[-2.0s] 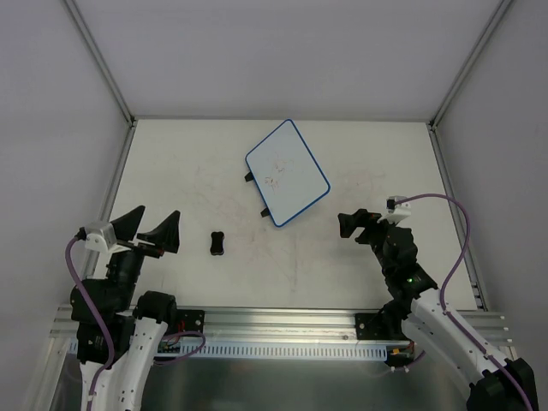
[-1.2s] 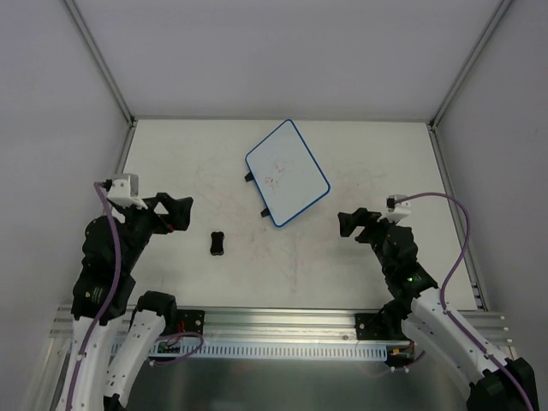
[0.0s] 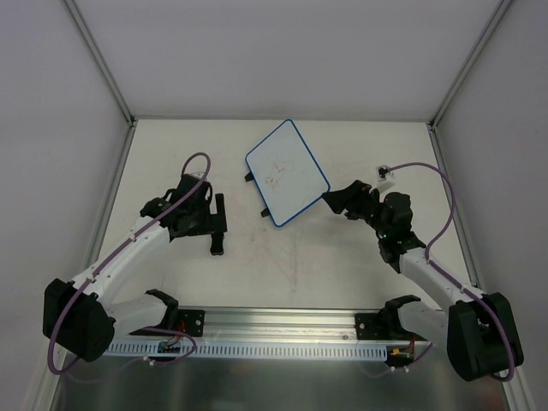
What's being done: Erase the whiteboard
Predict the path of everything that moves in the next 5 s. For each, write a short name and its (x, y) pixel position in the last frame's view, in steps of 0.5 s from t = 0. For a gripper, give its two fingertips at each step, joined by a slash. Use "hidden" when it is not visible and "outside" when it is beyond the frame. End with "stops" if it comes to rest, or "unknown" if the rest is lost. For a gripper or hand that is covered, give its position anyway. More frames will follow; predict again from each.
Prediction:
black bone-shaped eraser: (218, 243) (218, 243) (218, 243) (218, 243) (218, 243) (218, 243) (220, 232) (240, 191) (266, 153) (277, 151) (280, 139)
left gripper: (226, 229)/(222, 195) (230, 230)/(225, 197) (230, 235)/(225, 203) (230, 238)/(225, 206) (230, 240)/(226, 207) (226, 242)/(214, 237) (227, 233)/(214, 233) (244, 196)/(239, 185) (271, 158)/(268, 147) (281, 156)/(279, 145) (283, 145)/(283, 133)
right gripper: (323, 195)/(337, 213) (319, 191)/(333, 208) (316, 186)/(330, 202) (313, 187)/(326, 203) stops

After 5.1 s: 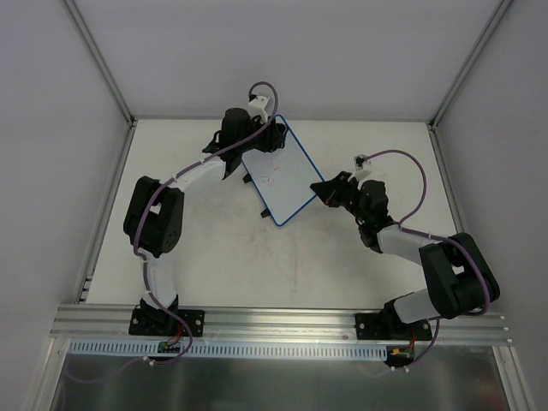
black bone-shaped eraser: (281, 136) (283, 140) (272, 137) (264, 142) (274, 147) (292, 154) (301, 161) (280, 155) (260, 156) (262, 155) (278, 160)
left gripper: (283, 142)/(283, 130) (285, 146)/(286, 134) (274, 142)/(274, 131) (266, 147)/(265, 136) (275, 153)/(276, 141) (292, 160)/(296, 148) (300, 167)/(305, 156) (281, 160)/(284, 149) (262, 161)/(262, 150) (264, 160)/(265, 149) (279, 166)/(282, 155)

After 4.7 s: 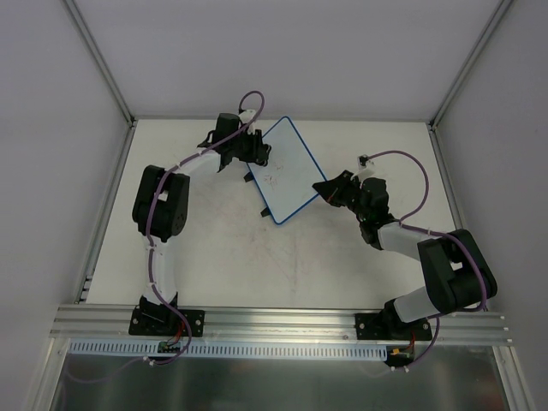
black bone-shaped eraser: (264, 155) (287, 164) (301, 171) (308, 177) (298, 169) (273, 163) (258, 165) (266, 167) (283, 170) (293, 172) (290, 172)
left gripper: (265, 160)/(267, 149) (287, 169)/(291, 158) (299, 177)/(305, 166) (306, 182)/(312, 172) (297, 174)/(302, 164) (274, 168)/(276, 157) (261, 170)/(260, 159) (268, 172)/(268, 161) (284, 176)/(286, 164) (293, 178)/(298, 167) (291, 177)/(294, 166)

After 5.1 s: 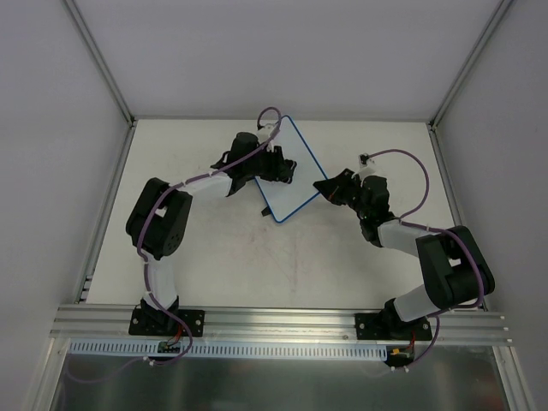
black bone-shaped eraser: (289, 171) (259, 177) (259, 176) (271, 176) (288, 179) (289, 179) (287, 178) (279, 179) (265, 186) (247, 201) (223, 218)
left gripper: (289, 176)/(292, 165) (262, 182)/(259, 171) (263, 181)/(259, 170) (274, 181)/(274, 170) (289, 184)/(291, 174) (290, 184)/(292, 174) (290, 183)/(289, 172) (283, 184)/(280, 173) (270, 189)/(262, 183) (253, 201)/(242, 201) (229, 219)/(217, 220)

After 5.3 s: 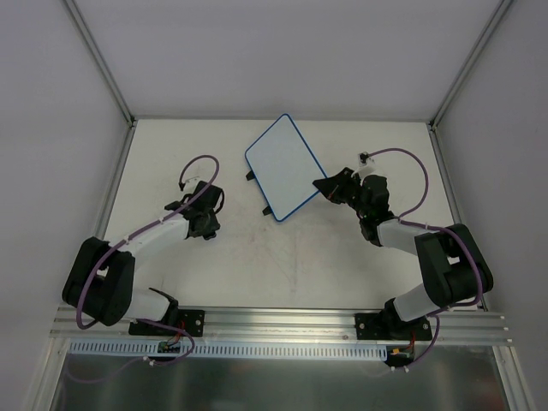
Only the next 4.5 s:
black bone-shaped eraser: (208, 229) (205, 216) (204, 210) stops
left gripper: (215, 229)/(202, 231) (212, 214)/(199, 218) (211, 205)/(195, 211) (211, 208)/(193, 196) (207, 215)/(188, 196) (201, 222)/(179, 212) (201, 222)/(178, 215) (202, 222)/(179, 217) (208, 225)/(184, 217) (211, 227)/(186, 218)
right gripper: (313, 182)/(325, 198) (313, 182)/(325, 198) (313, 182)/(325, 198) (313, 182)/(325, 198) (312, 183)/(325, 199) (309, 184)/(323, 200) (307, 184)/(322, 201) (318, 189)/(330, 207) (337, 208)/(346, 228) (339, 226)/(348, 246)

